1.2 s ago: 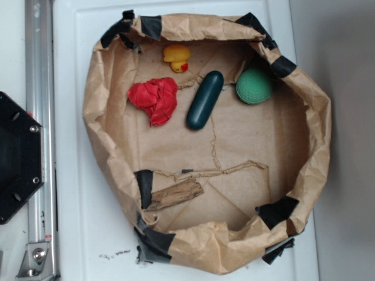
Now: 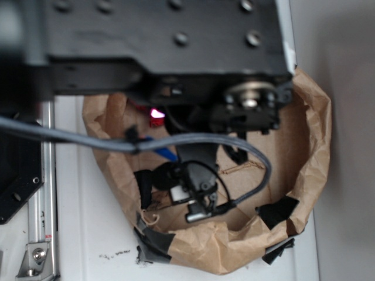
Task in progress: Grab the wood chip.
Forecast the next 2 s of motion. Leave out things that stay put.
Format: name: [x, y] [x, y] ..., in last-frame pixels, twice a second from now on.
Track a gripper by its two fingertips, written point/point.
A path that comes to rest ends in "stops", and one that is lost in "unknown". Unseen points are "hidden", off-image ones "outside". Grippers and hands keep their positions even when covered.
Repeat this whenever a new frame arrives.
black robot gripper: [167, 126]/[208, 114] [156, 147]/[195, 136] [148, 169]/[185, 161] [163, 171]/[197, 168] [174, 170]/[203, 169]

